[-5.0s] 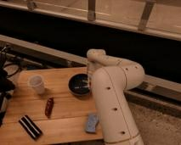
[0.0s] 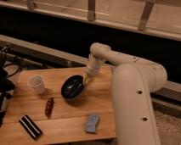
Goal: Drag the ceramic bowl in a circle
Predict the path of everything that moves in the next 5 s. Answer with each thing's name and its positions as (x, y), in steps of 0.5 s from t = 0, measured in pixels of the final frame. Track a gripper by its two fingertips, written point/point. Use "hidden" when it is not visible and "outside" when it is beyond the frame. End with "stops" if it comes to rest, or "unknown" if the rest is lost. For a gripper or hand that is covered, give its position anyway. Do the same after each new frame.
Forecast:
robot's right gripper: (84, 87)/(86, 87) (82, 89)/(84, 89) (77, 91)/(84, 91) (81, 88)/(82, 88) (87, 80)/(88, 81) (97, 81)/(98, 81) (94, 83)/(95, 83) (89, 84)/(90, 84) (83, 84)/(88, 85) (77, 84)/(91, 85) (75, 86)/(84, 86)

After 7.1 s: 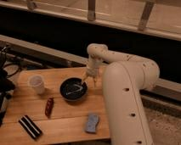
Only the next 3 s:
black ceramic bowl: (74, 90) (74, 89) (75, 89) (75, 88) (72, 85) (69, 82) (67, 79)
robot's right gripper: (81, 85)/(94, 87) (80, 90)/(93, 92) (84, 92)/(89, 93) (86, 92)/(87, 92) (83, 89)/(85, 89) (77, 79)/(79, 79) (79, 79)/(81, 79)

